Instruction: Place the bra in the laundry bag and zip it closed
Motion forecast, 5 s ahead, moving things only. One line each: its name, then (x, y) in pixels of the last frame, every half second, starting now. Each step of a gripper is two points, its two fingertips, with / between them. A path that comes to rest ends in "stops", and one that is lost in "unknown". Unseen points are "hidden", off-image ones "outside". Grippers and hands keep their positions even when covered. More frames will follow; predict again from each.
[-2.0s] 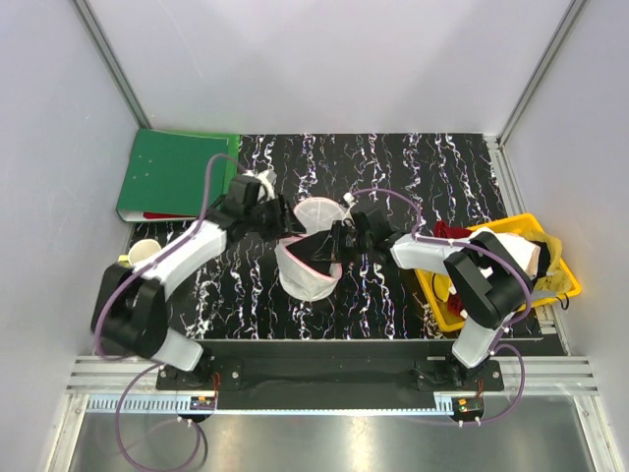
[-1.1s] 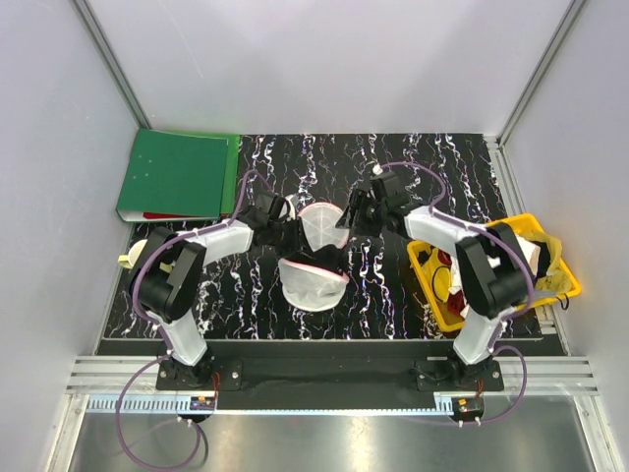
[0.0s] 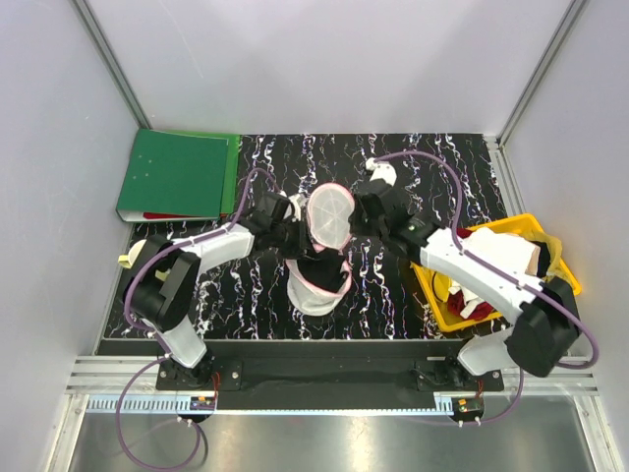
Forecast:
white mesh laundry bag with pink trim: (322, 252) (329, 252) (334, 252) (336, 250) (337, 249) (339, 247) (340, 247) (339, 251) (344, 249) (345, 246) (350, 247)
black bra: (321, 271) (325, 276) (330, 279) (326, 276) (333, 268) (335, 266) (339, 264) (339, 262) (349, 262) (351, 258) (357, 264)
robot's left gripper: (315, 257)/(318, 257) (309, 253)/(321, 253) (337, 266)/(343, 266) (332, 258)/(340, 258) (305, 224)/(330, 218) (331, 199)/(349, 187) (342, 214)/(355, 180) (350, 202)/(353, 198) (331, 245)/(332, 245) (329, 243)/(330, 243) (343, 235)/(343, 235)
robot's right gripper: (353, 219)/(353, 219) (368, 224)/(368, 224) (369, 225)/(369, 225) (377, 234)/(377, 234) (376, 233)/(376, 233) (374, 227)/(374, 227) (374, 226)/(374, 226) (370, 235)/(373, 234) (365, 239)/(385, 238) (352, 244)/(370, 248) (356, 249)/(379, 255)

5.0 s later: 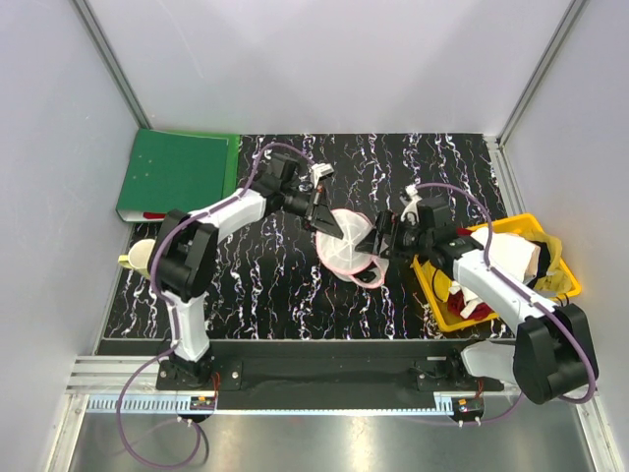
white mesh laundry bag with pink trim: (351, 248) (356, 245) (353, 247) (352, 251) (366, 255) (370, 256) (362, 249) (358, 250) (355, 249) (362, 250) (362, 250)
robot's left gripper: (343, 235)/(343, 235) (355, 223)/(355, 223) (350, 221)/(350, 221) (333, 239)/(339, 237) (311, 263)/(337, 264) (344, 275)/(363, 273) (335, 240)/(335, 240) (333, 244)/(333, 244) (317, 250)/(327, 254) (336, 271)/(346, 276) (348, 266)/(360, 268)
robot's right gripper: (357, 248)/(380, 254) (362, 238)/(381, 241) (359, 237)/(370, 241) (365, 243)/(369, 245) (382, 249)/(382, 249) (384, 252)/(386, 255) (377, 262)/(387, 272) (365, 256)/(378, 267) (367, 255)/(367, 255) (369, 249)/(369, 249) (371, 244)/(371, 244)

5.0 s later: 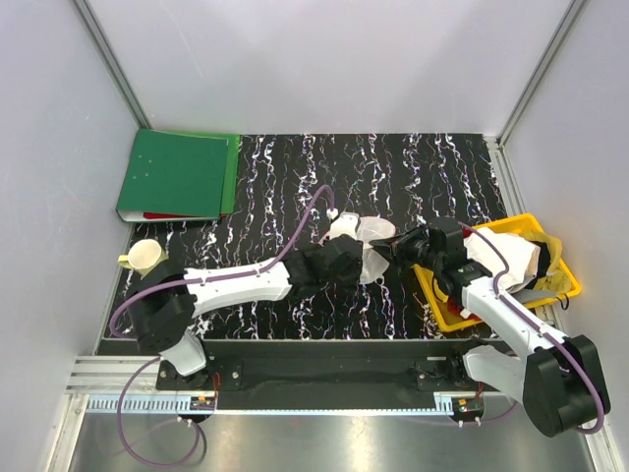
robot's left gripper: (348, 266)/(360, 268) (352, 253)/(359, 253) (353, 253)/(356, 254) (353, 255)/(356, 256) (352, 255)/(355, 256) (351, 257)/(351, 257) (345, 255)/(346, 255) (360, 260)/(360, 260) (362, 263)/(362, 263) (359, 264)/(362, 265) (357, 263)/(360, 264)
robot's right gripper: (371, 244)/(371, 244) (372, 243)/(372, 243) (372, 244)/(372, 244) (373, 246)/(373, 246) (372, 246)/(372, 246) (372, 247)/(372, 247) (362, 237)/(362, 237) (377, 247)/(386, 257) (365, 250)/(372, 263) (363, 255)/(363, 255) (363, 253)/(363, 253)

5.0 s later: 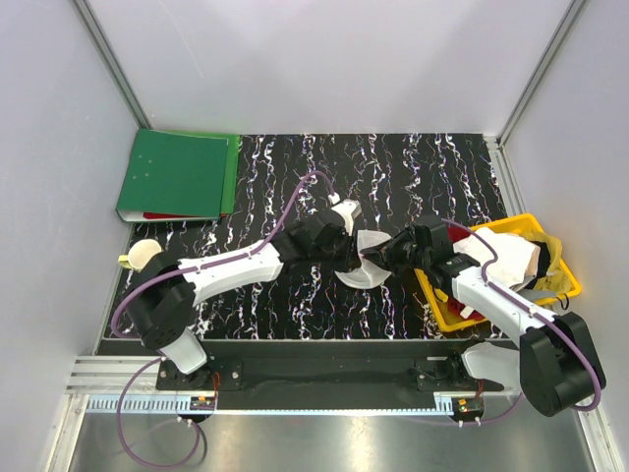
white mesh laundry bag with pink trim: (363, 258) (363, 258) (363, 259) (363, 259) (356, 250) (348, 245) (347, 247) (349, 249) (338, 242) (329, 251) (335, 258)
robot's left gripper: (357, 263)/(360, 264) (355, 262)/(357, 262) (355, 260)/(358, 261) (354, 259)/(354, 259) (329, 259)/(329, 259) (343, 253)/(343, 253) (355, 259)/(355, 259) (356, 261)/(356, 261) (312, 244)/(312, 244) (339, 250)/(339, 250) (355, 262)/(355, 262)
robot's right gripper: (363, 253)/(363, 253) (363, 253)/(363, 253) (362, 253)/(362, 253) (362, 253)/(362, 253) (357, 245)/(357, 245) (355, 234)/(366, 243) (362, 249)/(371, 260) (362, 251)/(362, 251) (358, 229)/(358, 229) (351, 221)/(367, 233) (356, 247)/(368, 259)

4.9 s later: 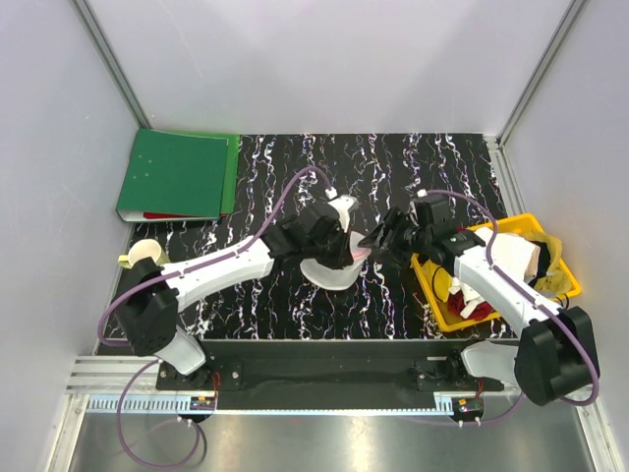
white mesh laundry bag with pink trim: (334, 259) (338, 258) (333, 251) (333, 256) (333, 261) (336, 257) (332, 249) (333, 250) (337, 251) (342, 247) (338, 244)
robot's left gripper: (353, 261)/(353, 261) (351, 261)/(351, 261) (313, 253)/(313, 253) (339, 258)/(339, 258) (351, 266)/(351, 266) (343, 265)/(343, 265) (321, 259)/(321, 259) (345, 263)/(345, 263) (350, 264)/(350, 264) (317, 258)/(317, 258) (292, 254)/(308, 256)
robot's right gripper: (360, 244)/(375, 257) (357, 249)/(357, 249) (344, 224)/(344, 224) (353, 240)/(370, 253) (353, 248)/(364, 261) (360, 247)/(360, 247) (346, 220)/(347, 221) (358, 234)/(376, 247) (351, 249)/(353, 250) (360, 241)/(360, 241) (360, 232)/(382, 243)

